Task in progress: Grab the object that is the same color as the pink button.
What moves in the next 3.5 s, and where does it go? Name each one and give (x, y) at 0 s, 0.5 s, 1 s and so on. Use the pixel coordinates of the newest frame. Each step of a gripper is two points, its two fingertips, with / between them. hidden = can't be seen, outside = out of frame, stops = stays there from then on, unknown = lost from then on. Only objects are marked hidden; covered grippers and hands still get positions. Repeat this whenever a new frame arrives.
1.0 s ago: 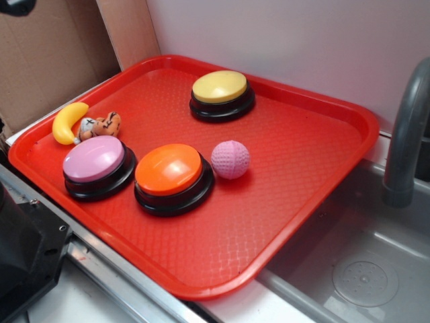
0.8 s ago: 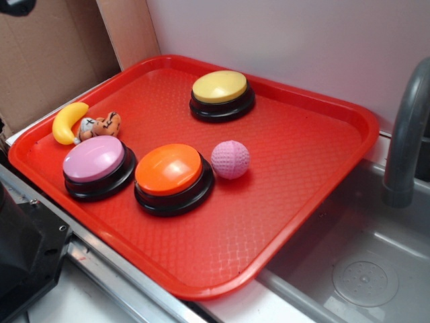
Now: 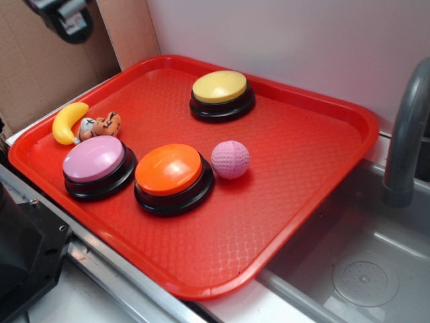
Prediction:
pink dimpled ball: (230, 159) (230, 159) (230, 159) (230, 159) (231, 160) (229, 154) (210, 121) (177, 55)
robot's right gripper: (64, 18)/(89, 38) (150, 46)/(164, 74) (206, 86)/(220, 117) (229, 130)/(240, 163) (229, 151)/(242, 184) (234, 160)/(244, 184) (210, 123)/(225, 141) (166, 45)/(188, 54)

